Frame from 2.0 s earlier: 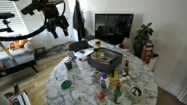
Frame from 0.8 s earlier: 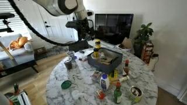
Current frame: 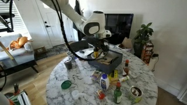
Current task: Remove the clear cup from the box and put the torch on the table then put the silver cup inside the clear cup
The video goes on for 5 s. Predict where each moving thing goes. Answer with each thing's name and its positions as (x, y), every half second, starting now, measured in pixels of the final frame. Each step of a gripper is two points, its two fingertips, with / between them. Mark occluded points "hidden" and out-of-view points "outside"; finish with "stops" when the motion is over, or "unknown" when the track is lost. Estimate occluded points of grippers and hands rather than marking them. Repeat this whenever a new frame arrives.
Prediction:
clear plastic cup: (96, 58) (96, 58) (96, 58) (96, 58) (96, 58) (97, 58) (92, 50) (80, 49) (77, 58) (79, 63) (81, 65)
yellow and black torch: (96, 55) (96, 55) (96, 55) (96, 55) (96, 55) (96, 55) (93, 48) (80, 45) (77, 55) (80, 60) (80, 62)
gripper: (104, 54)/(97, 51) (103, 58)/(97, 54) (104, 61)/(98, 56) (103, 62)/(98, 58) (101, 61)/(100, 60) (100, 60)/(100, 59) (98, 49)/(97, 49) (84, 48)/(84, 48) (82, 58)/(82, 57) (86, 63)/(86, 63) (90, 63)/(85, 60)

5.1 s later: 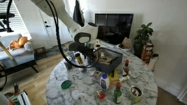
yellow and black torch: (80, 62) (80, 62) (80, 62) (80, 62) (80, 62) (80, 62) (80, 62) (80, 62) (81, 61) (81, 59) (79, 52)
gripper: (90, 62)/(85, 59) (91, 55)/(83, 51) (84, 55)/(76, 51) (81, 57)/(73, 54) (81, 58)/(72, 54) (84, 58)/(75, 57) (83, 59)/(75, 58) (83, 57)/(75, 57) (82, 57)/(77, 57) (82, 53)/(77, 53) (81, 45)/(75, 45)

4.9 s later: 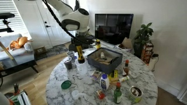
yellow and black torch: (80, 53) (73, 46) (70, 48) (70, 49) (76, 51) (77, 56) (76, 60) stops
gripper: (81, 47)/(76, 47) (74, 39)/(69, 39) (71, 42)/(66, 41) (72, 43)/(66, 42) (77, 45)/(72, 45) (78, 49)/(73, 50) (79, 53)/(73, 54) (81, 48)/(73, 49) (76, 44)/(68, 44) (74, 51)/(66, 52) (74, 53)/(67, 54)

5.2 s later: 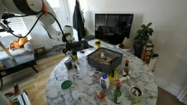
silver cup: (71, 56) (71, 56) (72, 55) (71, 47) (75, 48) (80, 48) (82, 51) (83, 55) (82, 61) (81, 66) (81, 66)
gripper: (73, 53)/(66, 55) (72, 57)/(68, 58) (70, 55)/(70, 55) (69, 45)/(68, 45) (74, 33)/(74, 33) (79, 40)/(78, 40) (76, 52)/(76, 52) (77, 56)/(77, 56) (80, 58)/(76, 58) (79, 49)/(71, 50) (78, 36)/(67, 39)

